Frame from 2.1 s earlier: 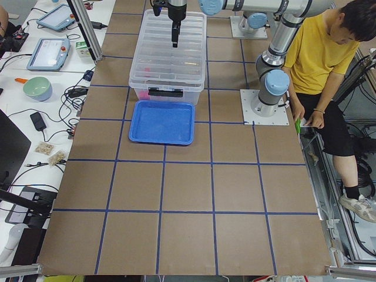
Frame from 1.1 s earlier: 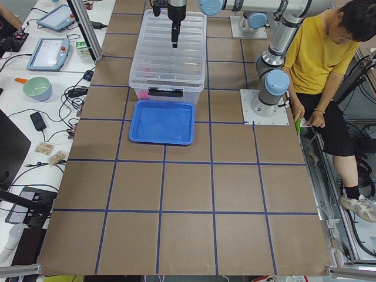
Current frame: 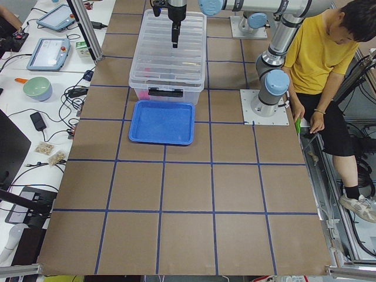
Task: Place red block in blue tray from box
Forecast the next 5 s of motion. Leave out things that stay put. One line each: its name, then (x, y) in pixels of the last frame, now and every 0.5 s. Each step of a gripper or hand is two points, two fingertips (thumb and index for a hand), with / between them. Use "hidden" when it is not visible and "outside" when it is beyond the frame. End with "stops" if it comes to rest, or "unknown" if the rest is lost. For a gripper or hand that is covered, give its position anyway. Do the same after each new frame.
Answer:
clear plastic box lid: (171, 46) (171, 45) (171, 44) (171, 43) (171, 40) (172, 36) (172, 32) (172, 29) (173, 26) stops
robot's right gripper: (177, 8)/(179, 0) (176, 13)/(178, 5) (176, 14)/(177, 7) (176, 15)/(177, 7) (174, 11)/(175, 4) (173, 8)/(174, 1) (174, 4)/outside (173, 2)/outside outside stops

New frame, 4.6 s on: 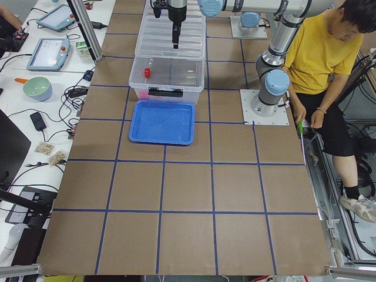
human hand on the right: (311, 124)/(311, 127) (311, 123)/(310, 127) (313, 117)/(312, 121) (317, 107)/(316, 111) (322, 97)/(321, 102) (327, 77)/(328, 78) (332, 49)/(338, 43) (332, 46)/(339, 40) stops
robot's left gripper: (176, 49)/(178, 37) (176, 49)/(178, 37) (176, 58)/(178, 46) (178, 76)/(180, 65) (180, 82)/(181, 71) (179, 85)/(180, 74) (180, 89)/(181, 77) (180, 92)/(181, 80) (181, 94)/(181, 83) (183, 95)/(183, 84) (183, 94)/(183, 89)

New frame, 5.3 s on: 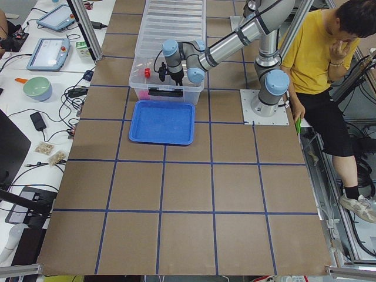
red block: hidden hidden hidden (163, 95) (162, 113) (161, 127) stops
human hand on the right: (332, 47)/(339, 40) (332, 47)/(339, 40) (332, 47)/(339, 40) (332, 47)/(339, 41) (333, 47)/(339, 40) (333, 47)/(339, 40) (333, 49)/(339, 41) (333, 51)/(340, 45) (326, 61)/(331, 57) (321, 70)/(324, 68) (323, 66)/(323, 68)
robot's left gripper: (182, 93)/(182, 89) (177, 82)/(177, 78) (172, 73)/(172, 68) (170, 98)/(170, 93) (167, 122)/(168, 117) (166, 131)/(167, 126) (163, 131)/(165, 117) (162, 111)/(165, 96) (167, 70)/(169, 56) (176, 45)/(179, 33) (175, 46)/(179, 34)

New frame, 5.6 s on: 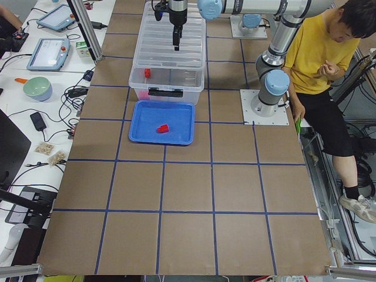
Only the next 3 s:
clear plastic box lid: (172, 33) (171, 40) (171, 44) stops
human hand on the right: (326, 61)/(321, 68) (322, 64)/(319, 70) (324, 63)/(319, 70) (325, 66)/(320, 73) (323, 81)/(320, 87) (320, 96)/(319, 101) (319, 105)/(319, 109)
robot's right gripper: (176, 3)/outside (175, 9)/(177, 1) (175, 12)/(177, 4) (173, 9)/(175, 1) outside outside outside

